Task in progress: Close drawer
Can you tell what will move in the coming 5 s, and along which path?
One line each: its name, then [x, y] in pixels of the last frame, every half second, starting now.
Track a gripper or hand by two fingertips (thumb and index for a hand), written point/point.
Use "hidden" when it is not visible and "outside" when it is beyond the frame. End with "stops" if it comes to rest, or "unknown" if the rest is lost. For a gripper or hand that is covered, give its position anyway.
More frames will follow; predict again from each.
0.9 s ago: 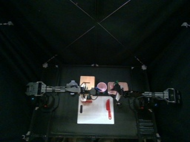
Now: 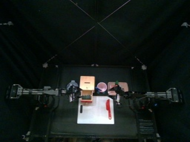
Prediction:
wooden drawer with red front: [87, 97] [87, 97] [87, 97] [87, 97] [87, 97] [87, 97] [87, 97] [87, 97] [87, 96] [87, 93] [87, 90]
left gripper: [82, 90]/[82, 97] [82, 87]/[82, 92] [82, 84]/[83, 88] [84, 82]/[83, 85] [86, 81]/[84, 82] [86, 81]/[84, 82] stops
right gripper: [108, 90]/[108, 91] [107, 93]/[107, 94] [106, 96]/[106, 97] [104, 101]/[104, 101] [100, 106]/[100, 107] [96, 106]/[96, 106] [91, 105]/[91, 106] [87, 104]/[86, 105] [87, 103]/[86, 103] [88, 100]/[87, 101] [88, 96]/[87, 96]
human hand: outside outside outside outside [64, 141]/[66, 138] [65, 141]/[68, 135] [66, 139]/[70, 133] [67, 138]/[72, 131] stops

